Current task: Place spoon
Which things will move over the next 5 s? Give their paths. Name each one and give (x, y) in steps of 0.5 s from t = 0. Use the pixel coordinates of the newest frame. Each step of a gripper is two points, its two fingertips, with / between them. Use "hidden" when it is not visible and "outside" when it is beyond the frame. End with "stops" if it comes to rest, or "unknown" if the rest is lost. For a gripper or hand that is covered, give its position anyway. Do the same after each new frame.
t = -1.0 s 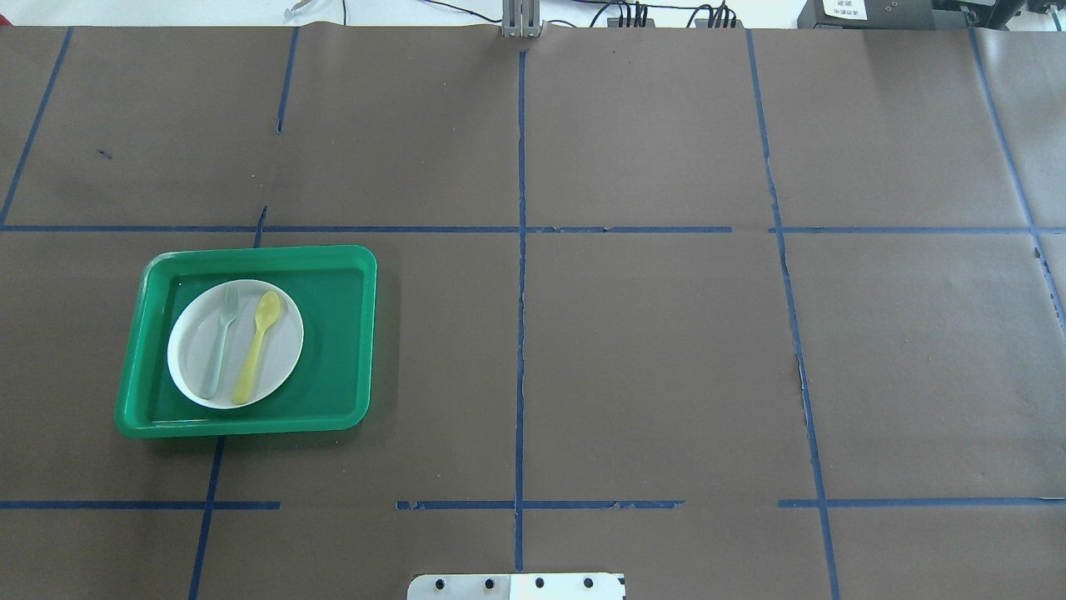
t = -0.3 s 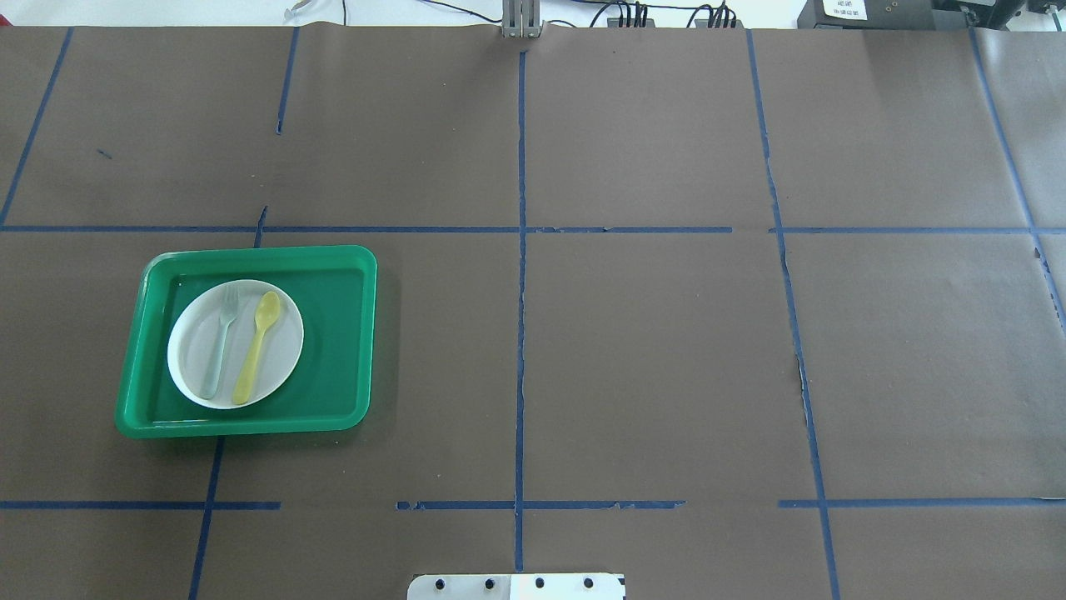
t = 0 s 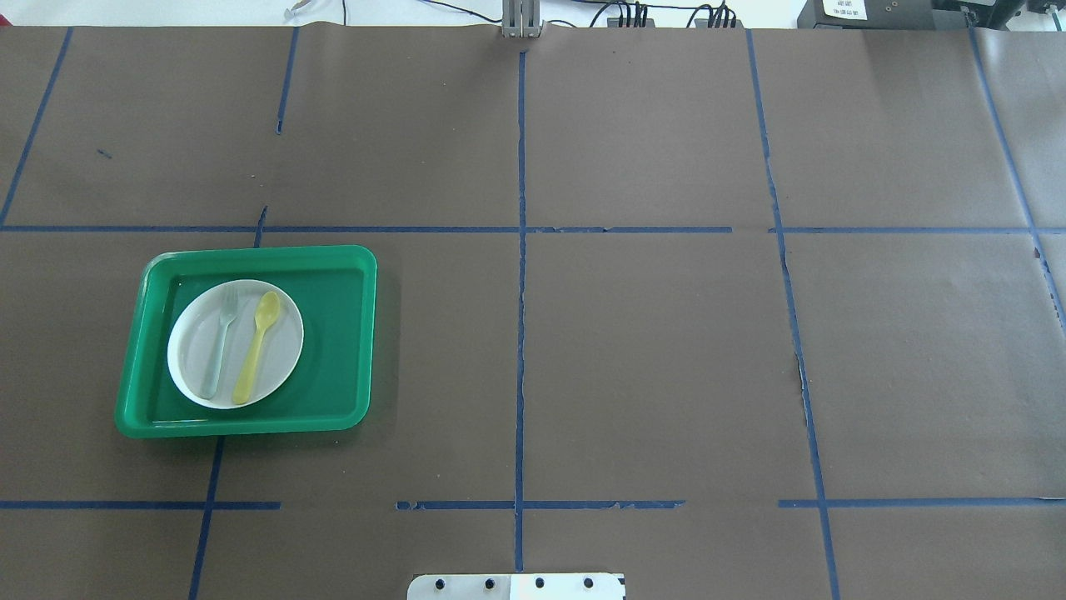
yellow plastic spoon: (256, 345) (256, 345) (256, 345) (256, 345) (256, 346) (256, 346) (259, 344) (266, 336) (272, 328) (291, 332) (311, 338)
robot's left gripper: outside (34, 261)/(95, 272) (172, 297)/(228, 305) (231, 324)/(278, 330) (236, 332)/(278, 338) (249, 334)/(273, 337) (250, 333)/(269, 336) (256, 331)/(264, 332) (265, 319)/(274, 320) (314, 317)/(323, 317) (325, 331)/(336, 331)

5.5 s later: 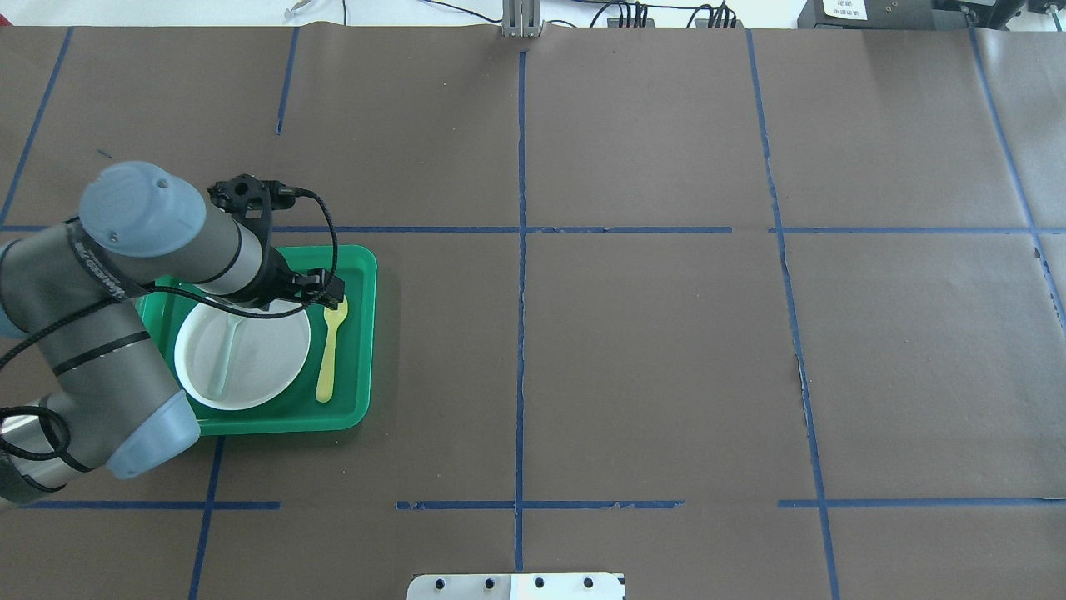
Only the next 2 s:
robot's left gripper: (269, 299)/(326, 299) (58, 202)/(129, 219) outside outside outside

